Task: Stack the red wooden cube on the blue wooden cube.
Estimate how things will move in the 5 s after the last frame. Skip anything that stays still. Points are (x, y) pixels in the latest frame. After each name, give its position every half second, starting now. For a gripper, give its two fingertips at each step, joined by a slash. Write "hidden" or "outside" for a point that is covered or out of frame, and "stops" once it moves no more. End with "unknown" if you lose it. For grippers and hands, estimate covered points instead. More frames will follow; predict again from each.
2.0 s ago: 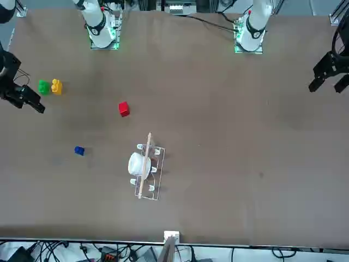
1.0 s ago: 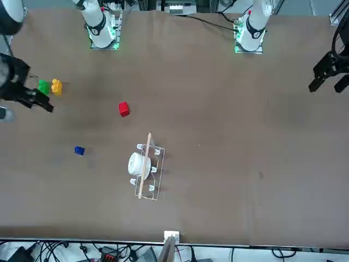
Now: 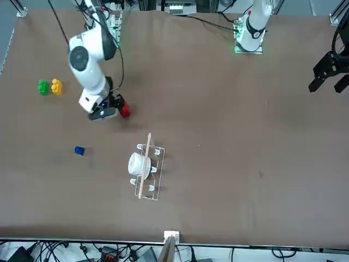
red wooden cube: (124, 109) (124, 109) (124, 109) (124, 109) (124, 109) (123, 112) (109, 123) (84, 130) (67, 137) (65, 141) (68, 145)
left gripper: (124, 108)/(110, 111) (127, 107)/(113, 110) (129, 106)/(116, 110) (131, 106)/(118, 110) (131, 106)/(119, 110) (129, 111)/(118, 114) (116, 121)/(104, 123) (91, 130)/(78, 129) (74, 137)/(61, 135) (73, 142)/(59, 139) (75, 146)/(62, 143)

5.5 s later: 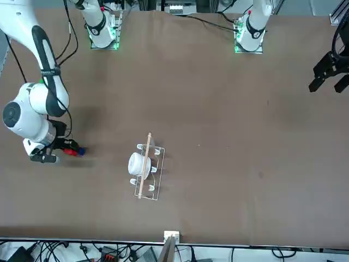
left gripper: (78, 150)/(65, 147) (79, 150)/(66, 147) (80, 150)/(67, 147) (80, 148)/(67, 145) (81, 147)/(67, 144) (81, 147)/(67, 144) (81, 147)/(67, 144) (81, 147)/(67, 144) (82, 147)/(66, 144) (78, 149)/(62, 148) (65, 135)/(46, 134)

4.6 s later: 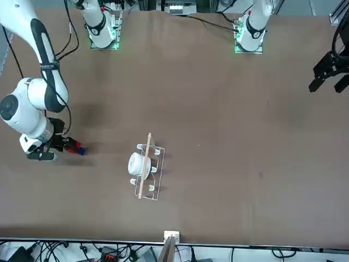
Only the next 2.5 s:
left gripper: (77, 150)/(61, 150) (61, 130)/(42, 129) (45, 110)/(23, 109) (34, 98)/(10, 97) (36, 99)/(12, 98) (38, 100)/(14, 98)

